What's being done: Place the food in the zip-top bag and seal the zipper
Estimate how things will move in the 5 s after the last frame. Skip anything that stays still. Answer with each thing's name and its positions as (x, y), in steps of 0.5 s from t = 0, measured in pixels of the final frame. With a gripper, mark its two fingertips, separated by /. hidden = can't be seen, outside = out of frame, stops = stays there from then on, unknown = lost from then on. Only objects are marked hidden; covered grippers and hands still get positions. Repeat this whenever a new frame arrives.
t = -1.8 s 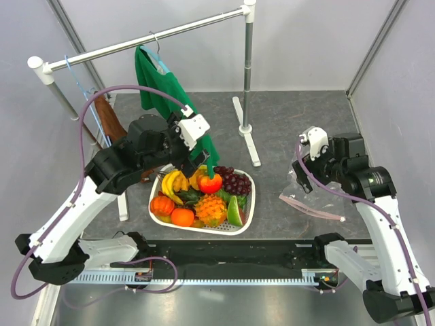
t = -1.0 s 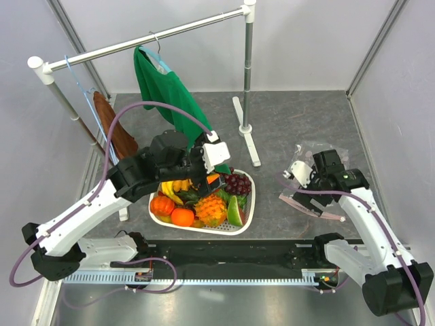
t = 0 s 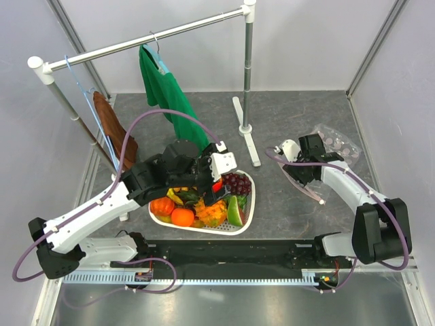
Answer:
clear zip-top bag: (321, 162) (321, 160) (323, 158) (312, 144) (303, 150) (296, 159) (295, 163) (292, 166) (292, 173) (291, 179) (291, 180)
green shirt on hanger: (172, 103) (172, 103) (172, 103) (173, 104) (172, 105) (172, 105) (172, 105) (174, 107) (177, 110) stops
robot's left gripper: (222, 168)/(230, 194) (222, 172)/(231, 196) (221, 173)/(231, 198) (243, 157)/(258, 176) (257, 152)/(277, 161) (266, 156)/(272, 157) (275, 159)/(275, 159) (269, 160)/(269, 160) (252, 155)/(256, 157) (240, 155)/(248, 176) (214, 165)/(218, 190)
robot's right gripper: (299, 182)/(308, 173) (301, 191)/(312, 180) (308, 183)/(308, 183) (310, 151)/(310, 151) (298, 160)/(298, 160) (292, 163)/(292, 163) (291, 155)/(296, 156) (294, 161)/(294, 161) (310, 161)/(310, 161) (301, 172)/(301, 172) (297, 171)/(297, 171)

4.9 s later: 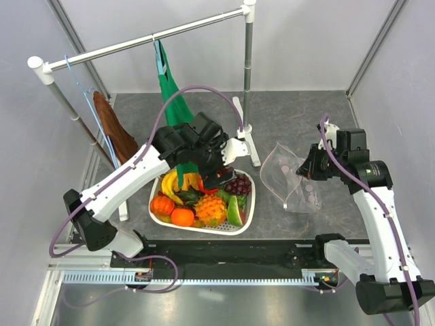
clear zip-top bag: (291, 180) (291, 180) (291, 180) (290, 181) (290, 184) (287, 183) (282, 177) (276, 171) (271, 166) (279, 170) (289, 174)
red tomato: (210, 183) (211, 182) (220, 176) (250, 166) (278, 178) (275, 187) (277, 187) (270, 184) (264, 184) (277, 191) (295, 198)
robot's left gripper: (219, 163)/(223, 187) (207, 171)/(210, 195) (211, 168)/(213, 187) (251, 155)/(254, 177) (274, 169)/(279, 187) (253, 160)/(264, 180) (244, 154)/(260, 168) (256, 157)/(268, 167) (255, 156)/(257, 158) (234, 153)/(244, 172) (241, 155)/(242, 184)
robot's right gripper: (298, 172)/(298, 172) (297, 171)/(297, 171) (296, 172)/(296, 172) (289, 171)/(289, 171) (286, 171)/(286, 171) (284, 170)/(284, 170) (284, 165)/(284, 165) (284, 162)/(284, 162) (290, 167)/(290, 167) (293, 167)/(293, 167) (297, 164)/(297, 164)

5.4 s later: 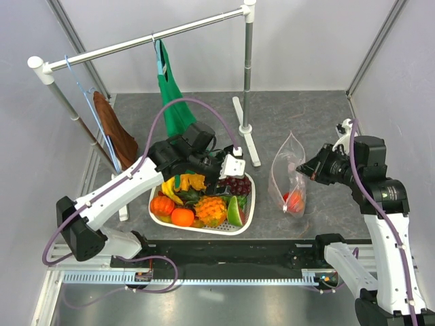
clear zip-top bag: (288, 177) (284, 180) (283, 181) (283, 182) (284, 182) (283, 183) (281, 184) (277, 185) (284, 189) (284, 188) (277, 179)
red tomato: (293, 202) (292, 204) (292, 204) (291, 204) (292, 204) (292, 204) (290, 204) (289, 203) (303, 207) (303, 207) (290, 207)
bunch of purple grapes: (232, 181) (232, 181) (232, 181) hidden (247, 165) (283, 153) (282, 170) (271, 172) (279, 192) (279, 191) (278, 186)
robot's left gripper: (237, 170)/(233, 195) (239, 169)/(230, 192) (238, 180)/(232, 191) (233, 182)/(233, 182) (247, 164)/(247, 164) (282, 147)/(282, 147) (282, 169)/(282, 169) (267, 168)/(269, 177) (254, 156)/(261, 174) (251, 176)/(260, 188) (265, 171)/(265, 171)
robot's right gripper: (298, 168)/(298, 168) (296, 171)/(296, 171) (296, 173)/(296, 173) (295, 173)/(295, 173) (295, 173)/(295, 173) (291, 173)/(291, 173) (289, 172)/(289, 172) (289, 171)/(289, 171) (289, 171)/(289, 171) (289, 170)/(289, 170) (296, 168)/(296, 168)

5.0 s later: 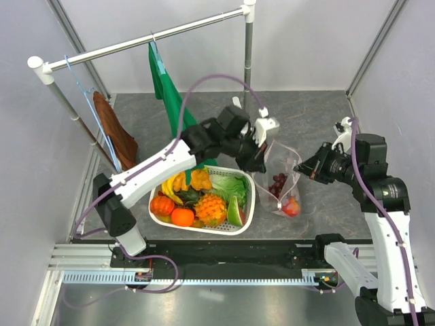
red tomato: (290, 206) (279, 208) (275, 219) stops
watermelon slice: (236, 212) (236, 212) (236, 212) (236, 212) (236, 212) (236, 212) (236, 212) (236, 213) (237, 211) (242, 200) (266, 176)
robot's left gripper: (265, 171)/(265, 171) (265, 164)/(265, 164) (252, 149)/(260, 167) (212, 184)/(207, 213) (209, 192)/(201, 217) (242, 195)/(232, 220) (240, 199)/(233, 223) (238, 206)/(234, 221) (238, 204)/(233, 218) (238, 187)/(233, 205) (268, 157)/(267, 175)
robot's right gripper: (296, 168)/(296, 168) (306, 167)/(306, 167) (301, 173)/(301, 173) (301, 173)/(301, 173) (300, 173)/(300, 173) (299, 175)/(299, 175) (299, 175)/(299, 175) (299, 175)/(299, 175) (299, 175)/(299, 175) (298, 174)/(298, 174) (293, 172)/(293, 172)

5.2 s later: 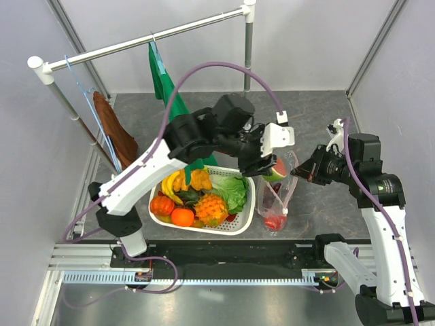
watermelon slice: (274, 168) (271, 176) (264, 192) stops
toy pineapple: (206, 206) (206, 206) (206, 206) (206, 206) (206, 207) (209, 208) (214, 210) (217, 211) (227, 206) (258, 175) (271, 161)
robot's left gripper: (271, 157)/(272, 173) (273, 147)/(279, 176) (227, 164)/(226, 194) (199, 192)/(192, 210) (211, 188)/(201, 212) (215, 198)/(203, 220) (222, 201)/(209, 220) (225, 201)/(212, 219) (230, 198)/(217, 219) (264, 152)/(258, 181) (279, 158)/(269, 180)

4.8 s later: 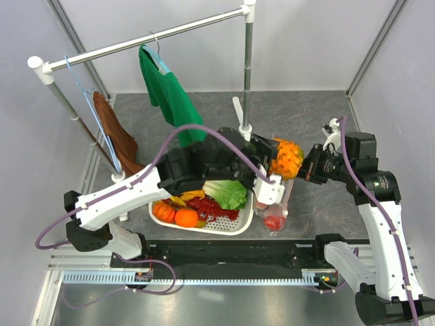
toy pineapple: (278, 157) (260, 169) (262, 170) (262, 178) (266, 181) (266, 180) (271, 181) (268, 184) stops
green shirt on hanger: (173, 104) (177, 108) (179, 111) (177, 110) (177, 111) (175, 107) (176, 106) (174, 103) stops
robot's left gripper: (278, 147)/(271, 172) (267, 168)/(252, 183) (274, 173)/(253, 184) (267, 177)/(247, 185) (246, 170)/(231, 190) (239, 170)/(238, 171) (255, 168)/(255, 168) (284, 156)/(271, 174) (230, 135)/(240, 153) (244, 165)/(254, 176) (250, 180)/(251, 181)

